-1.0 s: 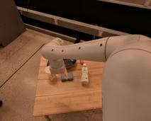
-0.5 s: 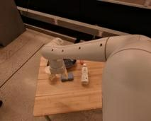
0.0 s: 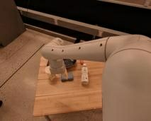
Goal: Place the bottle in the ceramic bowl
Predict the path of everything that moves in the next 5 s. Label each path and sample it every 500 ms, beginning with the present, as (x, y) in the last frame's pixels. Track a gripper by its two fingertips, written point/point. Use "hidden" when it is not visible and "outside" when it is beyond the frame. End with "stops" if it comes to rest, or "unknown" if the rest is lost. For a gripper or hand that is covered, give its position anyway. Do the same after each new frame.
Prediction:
robot's right gripper: (53, 80)/(67, 78) (53, 80)/(67, 78) (53, 77)/(68, 76) (53, 69)/(68, 67) (54, 69)/(68, 67) (68, 65)/(82, 66) (71, 66)/(85, 68) (77, 68)/(89, 70) (82, 67)/(94, 68) (82, 70)/(94, 69) (80, 72)/(91, 70)

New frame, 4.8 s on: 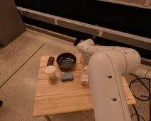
white plastic bottle: (85, 75) (85, 74) (84, 70) (82, 64) (81, 57) (78, 55) (73, 53) (67, 54) (66, 56) (66, 58) (67, 58)
robot's right gripper: (81, 71)/(92, 69) (82, 73)/(88, 72) (84, 71)/(85, 71) (83, 57)/(83, 57) (81, 53)/(82, 53) (79, 52)/(80, 52) (72, 50)/(73, 50) (66, 52)/(67, 52) (66, 56)/(68, 56) (62, 57)/(71, 57) (61, 56)/(73, 56)

